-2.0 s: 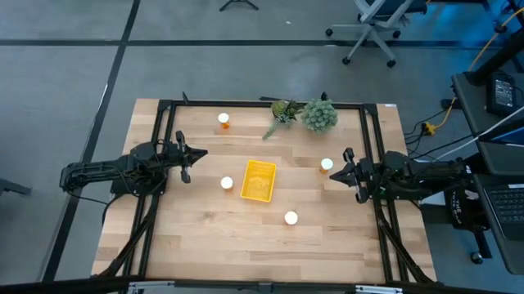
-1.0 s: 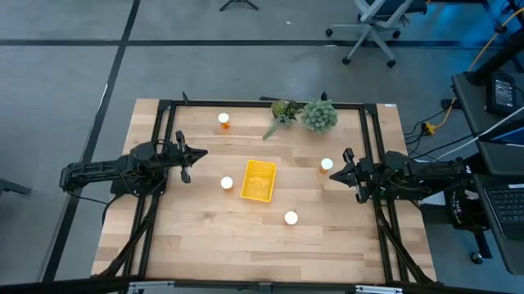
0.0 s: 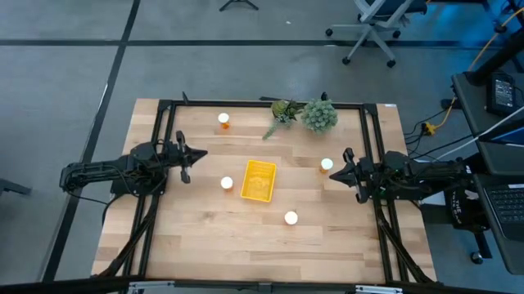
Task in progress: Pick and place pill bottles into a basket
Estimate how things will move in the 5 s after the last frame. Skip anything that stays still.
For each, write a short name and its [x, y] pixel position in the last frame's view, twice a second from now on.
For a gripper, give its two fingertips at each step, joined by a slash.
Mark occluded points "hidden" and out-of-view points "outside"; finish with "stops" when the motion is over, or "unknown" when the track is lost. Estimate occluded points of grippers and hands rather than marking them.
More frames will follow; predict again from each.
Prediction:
robot's right gripper: [331, 178]/[330, 177] [328, 166]/[328, 166] [328, 159]/[328, 159] [331, 165]/[331, 165] [336, 176]/[336, 176] [338, 179]/[339, 178] [336, 180]/[340, 175] [334, 185]/[344, 174] [324, 178]/[333, 167] [323, 174]/[332, 162] [323, 172]/[332, 161]

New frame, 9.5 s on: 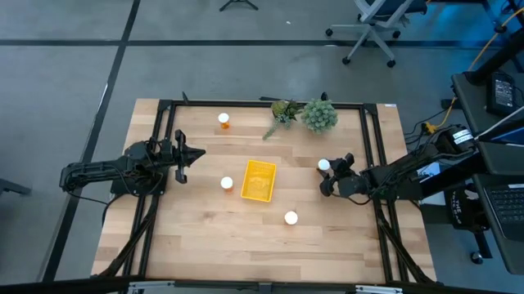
orange pill bottle with white cap: [323, 167] [318, 167] [314, 168] [311, 168] [307, 168] [306, 169] [307, 173] [300, 172] [292, 166] [279, 162] [266, 162]
robot's left gripper: [205, 151]/[205, 152] [205, 151]/[205, 152] [205, 151]/[205, 152] [205, 151]/[205, 152] [205, 151]/[205, 152] [205, 151]/[205, 152] [205, 152]/[205, 152] [208, 166]/[208, 166] [207, 175]/[207, 175] stops
robot's right gripper: [317, 169]/[323, 162] [317, 169]/[323, 162] [311, 170]/[316, 162] [303, 174]/[308, 166] [297, 178]/[300, 168] [303, 170]/[307, 159] [303, 181]/[304, 169] [298, 180]/[299, 168] [289, 171]/[291, 160] [274, 165]/[277, 155] [260, 164]/[262, 154]

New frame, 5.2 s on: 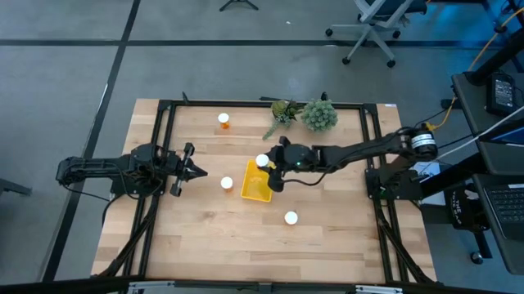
orange pill bottle with white cap: [262, 163] [260, 169] [264, 173] [264, 171] [266, 171] stops
robot's right gripper: [258, 168]/[261, 158] [257, 174]/[260, 165] [261, 178]/[264, 168] [261, 175]/[264, 165] [263, 174]/[266, 165] [265, 175]/[267, 166] [265, 177]/[267, 168] [265, 178]/[267, 169] [265, 180]/[267, 167] stops

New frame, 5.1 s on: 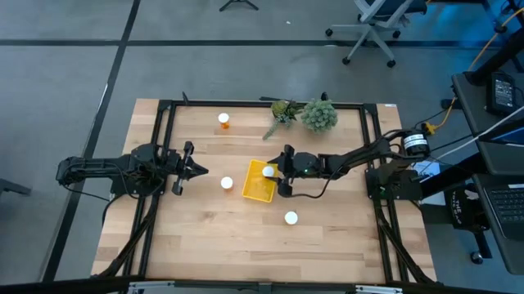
robot's left gripper: [208, 171]/[208, 172] [208, 171]/[208, 172] [208, 172]/[208, 172] [209, 173]/[209, 173] [209, 172]/[209, 172] [209, 172]/[209, 172] [209, 172]/[209, 172] [207, 180]/[207, 180] stops
robot's right gripper: [265, 177]/[268, 163] [274, 168]/[276, 155] [285, 181]/[285, 175] [292, 187]/[292, 187] [293, 188]/[293, 187] [300, 203]/[300, 203] [311, 227]/[311, 226] [314, 238]/[314, 238] [305, 230]/[307, 226] [303, 236]/[308, 222] [302, 235]/[308, 219]

